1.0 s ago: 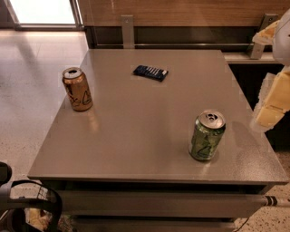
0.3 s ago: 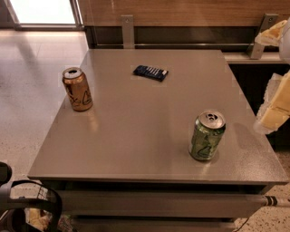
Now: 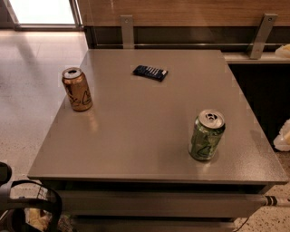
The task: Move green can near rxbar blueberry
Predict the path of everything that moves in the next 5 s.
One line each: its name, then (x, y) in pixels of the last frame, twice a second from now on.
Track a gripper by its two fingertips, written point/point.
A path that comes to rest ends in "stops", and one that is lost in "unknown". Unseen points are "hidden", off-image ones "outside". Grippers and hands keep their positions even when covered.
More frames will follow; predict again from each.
white gripper with yellow fingers: (277, 53)/(278, 145) (285, 70)/(284, 161) (281, 77)/(277, 165) (274, 79)/(269, 162) (268, 80)/(260, 159) (260, 83)/(252, 159) (250, 92)/(242, 163) (241, 98)/(235, 165) (231, 102)/(227, 168) (223, 103)/(220, 169) (215, 105)/(212, 164)

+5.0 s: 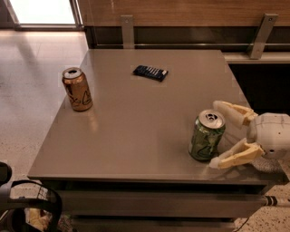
green soda can: (207, 135) (206, 133) (205, 132) (206, 124) (211, 101) (216, 75) (209, 63) (198, 60) (185, 63) (180, 64) (178, 65)
white gripper with yellow fingers: (215, 105)/(212, 164) (211, 114)/(205, 148) (209, 116)/(202, 142) (209, 110)/(202, 133) (213, 89)/(206, 106) (217, 66)/(211, 78) (210, 55)/(204, 65) (199, 52)/(193, 62) (186, 55)/(181, 65) (182, 56)/(176, 67) (180, 56)/(174, 67)

